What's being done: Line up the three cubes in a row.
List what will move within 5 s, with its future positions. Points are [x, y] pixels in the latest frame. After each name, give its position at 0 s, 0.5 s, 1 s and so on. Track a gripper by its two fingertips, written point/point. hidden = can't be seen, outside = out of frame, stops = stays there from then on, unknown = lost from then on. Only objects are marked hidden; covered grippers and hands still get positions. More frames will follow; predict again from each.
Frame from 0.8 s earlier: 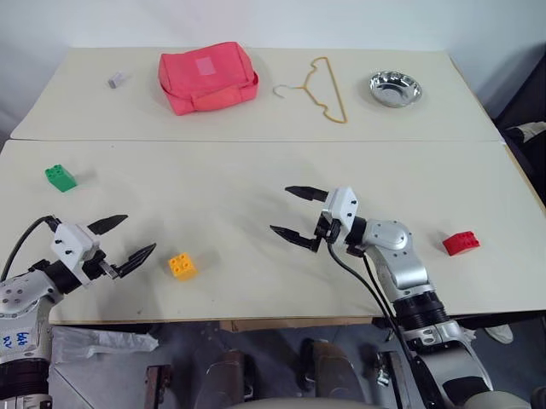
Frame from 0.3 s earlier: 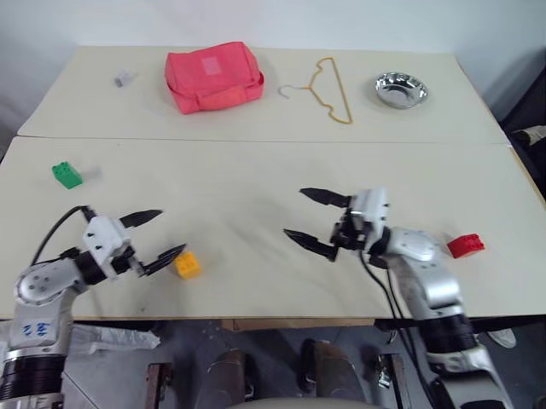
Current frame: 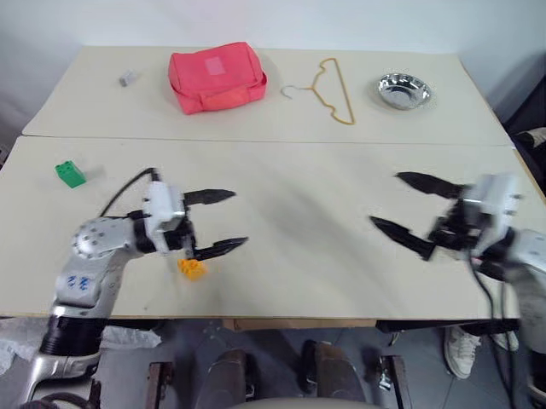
red toy block: hidden [467, 246] [474, 250] [477, 253] [469, 245] [336, 202] [327, 212] [329, 213] [332, 213] stops
green toy block: [71, 174] [73, 175] [80, 171] [83, 169] [80, 170] [73, 171] [61, 178] [66, 176] [71, 174] [77, 170] [72, 172]
left gripper: [236, 193]/[249, 238] [269, 213]/[276, 257] [282, 222]/[286, 267] [280, 226]/[284, 271] [277, 224]/[281, 270] [236, 211]/[246, 251] [222, 221]/[235, 260] [119, 250]/[148, 263] [16, 279]/[61, 266] [32, 196]/[76, 185] [46, 166]/[90, 160]
right gripper: [395, 175]/[369, 216] [503, 213]/[479, 257] [521, 243]/[491, 268] [491, 249]/[465, 258] [473, 241]/[456, 247] [333, 189]/[331, 213] [323, 200]/[325, 222] [352, 194]/[345, 225] [381, 188]/[365, 228] [368, 181]/[351, 221] [360, 181]/[342, 221]

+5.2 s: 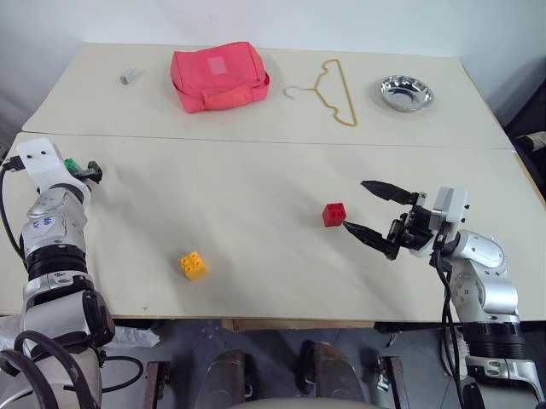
green toy block: [72, 172] [98, 158] [237, 169] [282, 213] [278, 214] [270, 216] [283, 215] [279, 215] [282, 215] [276, 215] [276, 215]
yellow toy block: [193, 265] [195, 264] [199, 262] [198, 263] [196, 263] [189, 268] [200, 262] [197, 262] [211, 211] [236, 214] [226, 214]
left gripper: [49, 169]/[92, 162] [88, 154]/[102, 159] [229, 159]/[233, 180] [277, 197]/[277, 217] [265, 171]/[266, 201] [131, 201]/[154, 228] [133, 249]/[155, 282] [190, 244]/[204, 268] [207, 201]/[216, 218] [237, 203]/[239, 222] [228, 202]/[229, 223]
right gripper: [360, 182]/[342, 222] [371, 185]/[351, 225] [409, 195]/[388, 235] [405, 200]/[383, 242] [390, 206]/[369, 248] [332, 212]/[323, 262] [320, 221]/[320, 273] [343, 235]/[340, 282] [351, 225]/[340, 272] [356, 215]/[341, 261] [358, 218]/[341, 263]

